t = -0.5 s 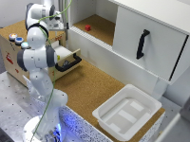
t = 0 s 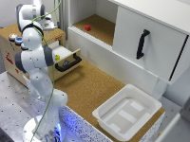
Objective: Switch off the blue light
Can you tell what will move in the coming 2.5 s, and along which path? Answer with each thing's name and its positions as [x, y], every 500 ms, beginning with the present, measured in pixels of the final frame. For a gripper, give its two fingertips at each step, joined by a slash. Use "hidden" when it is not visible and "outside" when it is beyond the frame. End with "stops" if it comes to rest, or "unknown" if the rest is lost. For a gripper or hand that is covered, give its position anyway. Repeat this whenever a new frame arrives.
gripper: [47, 34]/[36, 35] [36, 33]/[25, 34] [25, 31]/[13, 31] [20, 32]/[14, 32] [18, 33]/[18, 33] [17, 33]/[17, 33]

